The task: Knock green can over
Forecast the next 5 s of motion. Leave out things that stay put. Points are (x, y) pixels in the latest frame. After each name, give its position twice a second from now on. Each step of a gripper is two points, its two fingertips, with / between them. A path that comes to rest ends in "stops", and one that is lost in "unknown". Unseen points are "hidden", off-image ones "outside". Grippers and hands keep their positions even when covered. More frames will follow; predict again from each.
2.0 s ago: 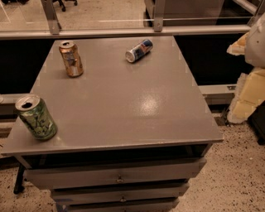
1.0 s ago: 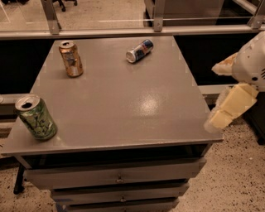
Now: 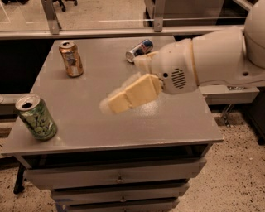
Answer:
green can: (36, 118) (36, 118) (36, 118) (36, 118) (36, 118) (36, 118) (36, 118) (36, 118) (36, 119) (35, 120) (46, 114)
robot gripper: (103, 108)/(135, 60) (83, 103)/(121, 55) (79, 108)/(117, 58) (60, 122)/(99, 69) (40, 136)/(81, 80) (25, 146)/(66, 88) (19, 149)/(60, 92) (12, 145)/(49, 98) (13, 140)/(43, 102) (18, 134)/(39, 107) (30, 124)/(50, 102)

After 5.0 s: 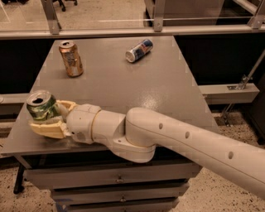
green can: (46, 114) (49, 85) (31, 55) (36, 55) (55, 75) (76, 90) (88, 97) (92, 102) (93, 105) stops
robot gripper: (30, 124)/(50, 102) (34, 95)/(53, 74) (14, 70)/(34, 45) (25, 75)/(40, 50) (51, 94)/(58, 68) (75, 107)/(79, 83) (88, 113)/(90, 89) (92, 117)/(94, 94) (93, 121)/(95, 97) (92, 126)/(96, 92) (90, 136)/(97, 82)

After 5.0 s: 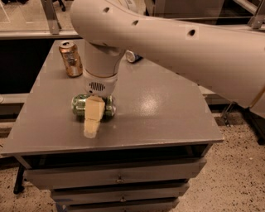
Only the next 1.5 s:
robot gripper: (90, 136)/(97, 82) (95, 129)/(108, 78) (101, 122)/(119, 75) (104, 117)/(127, 72)

